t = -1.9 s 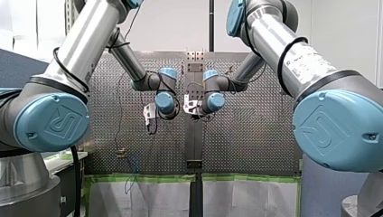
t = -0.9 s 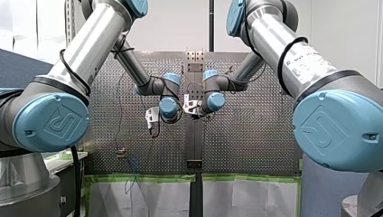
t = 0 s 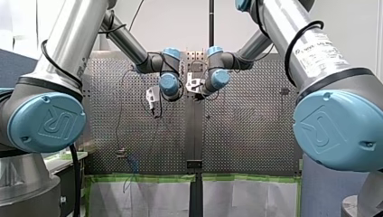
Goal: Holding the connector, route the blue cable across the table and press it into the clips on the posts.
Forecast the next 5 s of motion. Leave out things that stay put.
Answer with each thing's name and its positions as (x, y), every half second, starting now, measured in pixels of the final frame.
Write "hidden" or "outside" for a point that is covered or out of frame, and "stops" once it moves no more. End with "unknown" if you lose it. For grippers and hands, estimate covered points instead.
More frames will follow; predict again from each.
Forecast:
blue cable with connector: (148, 123) (148, 120) (148, 117) stops
robot's left gripper: (175, 95) (174, 79) (173, 65) (173, 73) (172, 73) (167, 73) (168, 75) (169, 74) (170, 72) (174, 68) (187, 61)
robot's right gripper: (196, 96) (202, 79) (203, 60) (202, 58) (204, 67) (208, 68) (213, 70) (214, 70) (214, 69) stops

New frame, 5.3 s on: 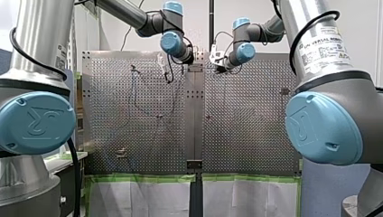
robot's left gripper: (191, 57) (195, 64) (195, 60) (197, 66) (195, 66) (193, 67) (191, 67) (189, 73) (191, 68) (195, 84) (195, 104)
robot's right gripper: (218, 69) (218, 69) (218, 69) (218, 69) (218, 69) (218, 69) (218, 69) (217, 72) (219, 75) (223, 87) (225, 92)

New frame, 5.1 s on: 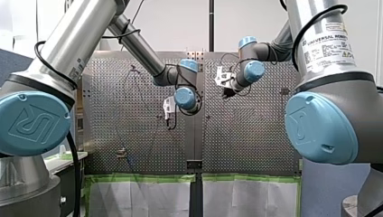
blue cable with connector: (157, 116) (159, 117) (160, 119) (161, 119) (161, 119) stops
robot's left gripper: (194, 106) (198, 118) (203, 112) (204, 118) (202, 119) (200, 115) (197, 114) (199, 117) (201, 114) (214, 110) (226, 118)
robot's right gripper: (225, 94) (226, 100) (229, 112) (231, 114) (233, 117) (234, 115) (237, 113) (240, 115) (244, 116) (247, 116) (250, 116)

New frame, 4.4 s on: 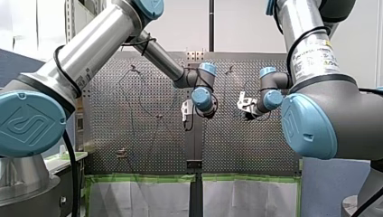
robot's left gripper: (211, 112) (226, 116) (227, 116) (228, 118) (227, 117) (226, 118) (228, 107) (227, 85) (231, 79) (228, 75) (226, 73)
robot's right gripper: (247, 116) (250, 116) (251, 116) (251, 116) (251, 116) (251, 110) (249, 97) (250, 75) (248, 70) (246, 63) (246, 66)

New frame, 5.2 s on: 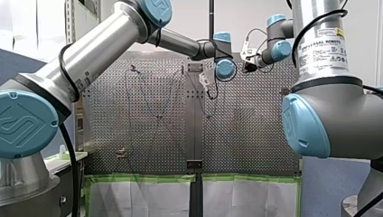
robot's left gripper: (223, 72) (219, 73) (223, 75) (222, 78) (226, 70) (221, 57) (222, 40) (215, 25) (212, 56) (209, 83) (201, 94)

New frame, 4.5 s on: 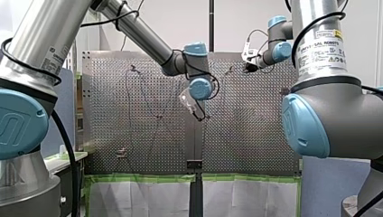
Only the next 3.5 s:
robot's left gripper: (209, 83) (201, 94) (185, 113) (178, 126) (176, 129) stops

